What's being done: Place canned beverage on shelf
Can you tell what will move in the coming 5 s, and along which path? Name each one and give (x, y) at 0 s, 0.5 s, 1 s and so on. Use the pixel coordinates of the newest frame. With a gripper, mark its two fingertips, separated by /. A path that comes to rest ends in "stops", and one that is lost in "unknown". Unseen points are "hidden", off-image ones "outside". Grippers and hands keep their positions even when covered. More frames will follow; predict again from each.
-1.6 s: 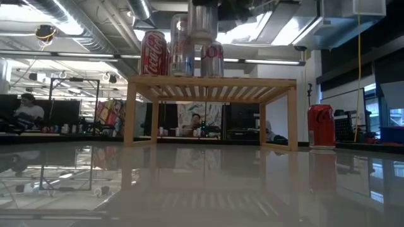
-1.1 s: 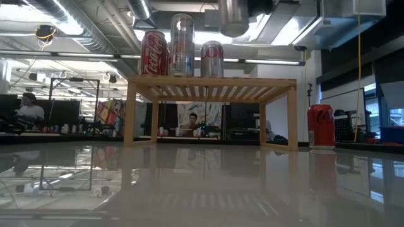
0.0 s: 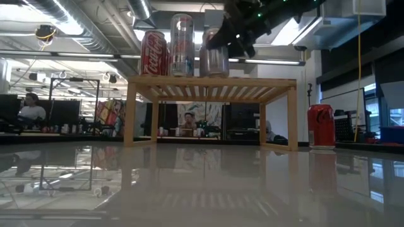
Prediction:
red Coke Zero can: (321, 127) (321, 127) (321, 127) (321, 127) (321, 127) (321, 127) (321, 127) (322, 127) (323, 127) (320, 104) (316, 76)
robot's right gripper: (207, 48)/(215, 57) (203, 49)/(212, 60) (200, 34)/(210, 48) outside/(220, 9) (264, 5)/(270, 17) (302, 52)/(314, 56) (306, 92)/(322, 91) (308, 109)/(323, 106) (314, 118)/(331, 118) (316, 104)/(327, 104) (316, 59)/(328, 62)

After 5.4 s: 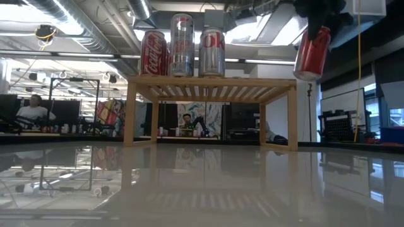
red Coke Zero can: (312, 53) (281, 57) (256, 72) (249, 111) (244, 111) stops
robot's left gripper: outside outside outside outside outside outside (150, 42)/(167, 11) (191, 129)/(228, 107) (185, 143)/(222, 131) (166, 152)/(202, 144) (168, 151)/(202, 144)
robot's right gripper: (312, 42)/(323, 48) (304, 18)/(310, 34) (264, 57)/(268, 71) (252, 88)/(256, 100) (248, 82)/(252, 97) (295, 20)/(283, 50) (304, 78)/(289, 102) (260, 118)/(262, 124) (251, 114)/(253, 121) (286, 120)/(271, 129) (246, 114)/(231, 123)

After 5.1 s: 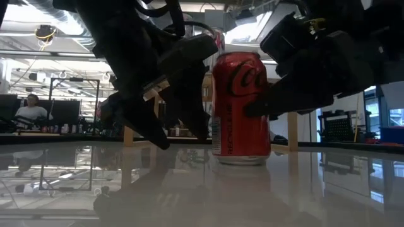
red Coke Zero can: (241, 108) (241, 52) (251, 39) (246, 52) (240, 58) stops
robot's left gripper: (168, 152)/(202, 145) (146, 83)/(170, 56) (134, 15)/outside (143, 19)/outside (146, 25)/outside (147, 26)/outside (146, 25)/outside (147, 23)/outside outside outside outside
robot's right gripper: (241, 114)/(227, 123) (238, 53)/(230, 73) (247, 6)/(250, 22) (240, 54)/(245, 62) (233, 63)/(237, 69) (232, 63)/(239, 70) (232, 31)/(239, 41) outside outside outside outside

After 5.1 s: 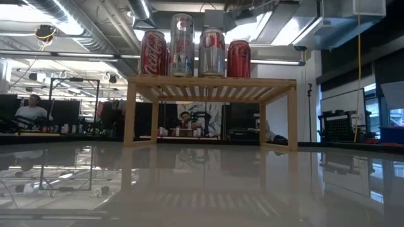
red and black Star Wars Coca-Cola can: hidden hidden hidden hidden (373, 107) (356, 111) (348, 112) (348, 112) (346, 112) (342, 113) (329, 94)
robot's left gripper: outside outside outside (169, 3)/outside (172, 10)/outside (171, 8)/outside (170, 8)/outside outside stops
robot's right gripper: outside outside outside outside (336, 88)/(369, 94) (320, 84)/(360, 96) outside/(358, 23) outside outside/(368, 117) (376, 110)/(345, 119) (320, 108)/(305, 119)

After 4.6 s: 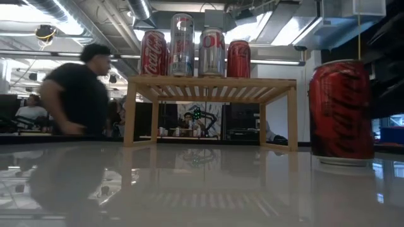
red and black Star Wars Coca-Cola can: (342, 113) (326, 89) (265, 26) (255, 39) (251, 50) (244, 53) stops
robot's left gripper: outside (175, 1)/outside outside outside outside outside outside outside outside outside outside
robot's right gripper: (362, 117)/(336, 123) (310, 90)/(297, 105) (250, 17)/(254, 36) (242, 34)/(247, 47) (237, 47)/(243, 57) (231, 52)/(238, 62) (228, 54)/(235, 63) (226, 52)/(237, 65) (224, 30)/(233, 43) outside/(234, 16) outside

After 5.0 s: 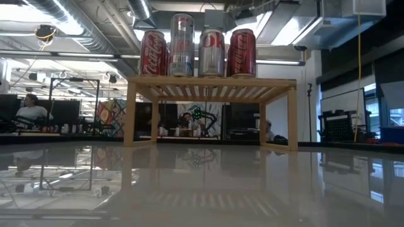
robot's left gripper: outside outside outside outside (96, 3)/(96, 3) (91, 3)/(91, 3) (88, 32)/(88, 32) (92, 49)/(92, 49) stops
robot's right gripper: outside outside outside outside (314, 11)/(313, 12) (325, 25)/(324, 26) (323, 34)/(322, 35) (330, 41)/(329, 42) (351, 38)/(348, 39) (331, 53)/(330, 54) (327, 57)/(326, 58)

